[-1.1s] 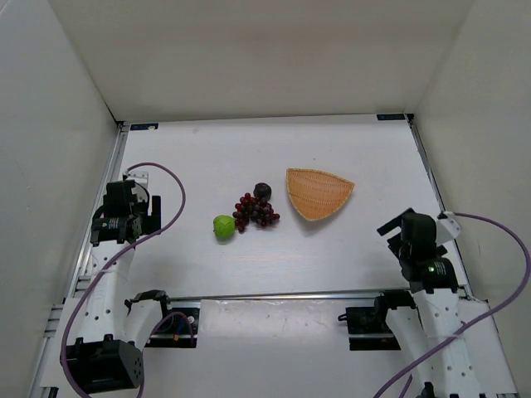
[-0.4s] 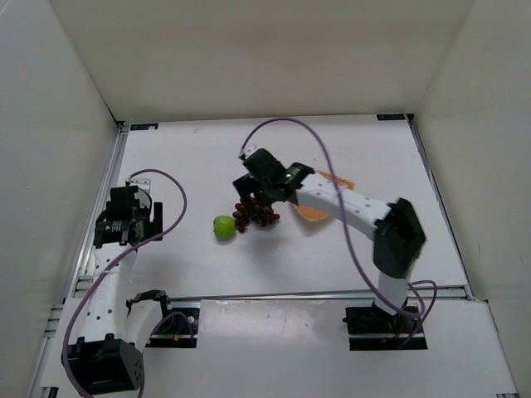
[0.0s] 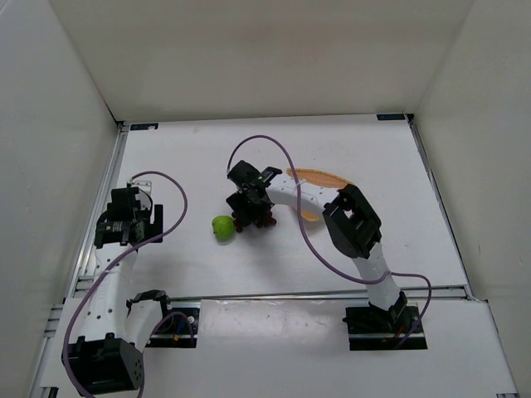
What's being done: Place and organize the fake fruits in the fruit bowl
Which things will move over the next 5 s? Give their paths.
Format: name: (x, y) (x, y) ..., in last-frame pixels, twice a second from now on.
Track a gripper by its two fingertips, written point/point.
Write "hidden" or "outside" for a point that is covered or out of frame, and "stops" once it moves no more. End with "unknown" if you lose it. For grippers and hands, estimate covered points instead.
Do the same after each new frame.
bunch of dark red grapes: (253, 216) (261, 217) (314, 172) (315, 191) stops
round green fruit: (223, 227) (222, 223) (222, 223) (221, 223) (225, 215) (256, 182) (287, 193) (305, 199) stops
robot's left gripper: (122, 234)/(153, 234) (131, 232)/(160, 236) (175, 204)/(199, 218) (214, 216)/(230, 236) (213, 217)/(225, 233) (266, 164)/(279, 182) (303, 190)/(313, 208) (296, 167)/(311, 189) (176, 147)/(202, 156) (138, 189)/(166, 189) (140, 191)/(168, 191)
robot's right gripper: (248, 222)/(268, 207) (262, 220)/(270, 215) (317, 174)/(327, 174) (309, 185)/(336, 185) (326, 167)/(356, 170) (345, 163)/(374, 174) (385, 161)/(413, 179) (359, 168)/(389, 179) (273, 167)/(299, 163) (253, 195)/(275, 188) (263, 184)/(278, 181)

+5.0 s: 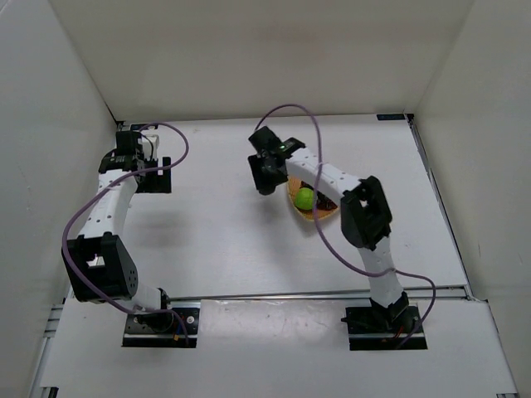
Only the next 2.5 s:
small dark round fruit: (265, 186) (346, 166) (339, 185) stops
robot's left gripper: (140, 191)/(168, 191) (142, 193)/(169, 193) (142, 193)/(169, 193) (141, 194)/(169, 193) (128, 203)/(157, 199) (125, 204)/(154, 200)
robot's right gripper: (260, 187)/(275, 184) (341, 169)/(356, 173) (332, 183)/(355, 188) (364, 165)/(392, 177) (390, 205)/(416, 224) (392, 203)/(417, 223)

